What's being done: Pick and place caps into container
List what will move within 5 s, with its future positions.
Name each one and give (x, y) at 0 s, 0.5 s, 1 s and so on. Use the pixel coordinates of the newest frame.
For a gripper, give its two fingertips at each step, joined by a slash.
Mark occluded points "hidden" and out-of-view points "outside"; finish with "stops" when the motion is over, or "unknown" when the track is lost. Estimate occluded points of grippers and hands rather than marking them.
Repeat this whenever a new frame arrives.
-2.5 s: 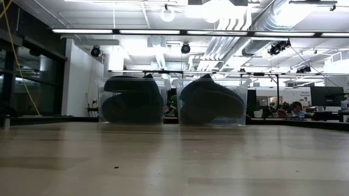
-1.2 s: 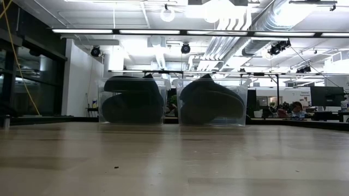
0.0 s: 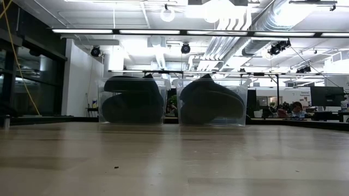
dark cap: hidden hidden (177, 15) (159, 46) (146, 69) (141, 79) (136, 85) (135, 85) (137, 82) (135, 84) (135, 85)
clear plastic container with caps: (132, 101) (132, 101) (132, 101) (132, 101) (131, 101) (130, 101) (126, 101) stops
robot's left gripper: outside outside (165, 15)/(165, 14) (141, 48)/(141, 47) (137, 68)/(137, 68) (136, 82)/(137, 81) (128, 88)/(129, 87) (129, 85)/(132, 83) (125, 75)/(129, 73) (116, 68)/(126, 65) (127, 61)/(127, 60)

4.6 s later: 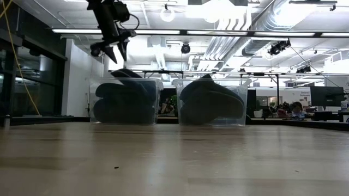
dark cap: (135, 85) (135, 85) (134, 87) (130, 93) stops
robot's left gripper: (116, 65)/(125, 62) (128, 62)/(128, 62) (122, 80)/(122, 80) (113, 94)/(113, 94) (129, 79)/(129, 79) (131, 47)/(131, 47) (124, 36)/(124, 36) (109, 41)/(109, 40) (107, 46)/(107, 45) (104, 55)/(104, 54) (102, 56)/(102, 55)
robot's right gripper: outside outside outside outside outside outside outside/(258, 8) (251, 8)/(252, 22) (256, 25)/(258, 39) (256, 42)/(257, 56) (261, 43)/(261, 58)

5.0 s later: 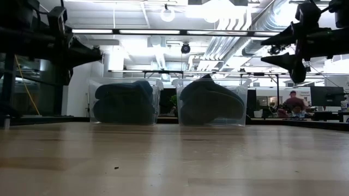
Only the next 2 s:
robot's left gripper: (102, 56)/(102, 55) (101, 62)/(101, 61) (100, 64)/(100, 63) (99, 68)/(99, 67) (99, 67)/(99, 67)
robot's right gripper: (261, 43)/(261, 58) (271, 51)/(269, 64) stops

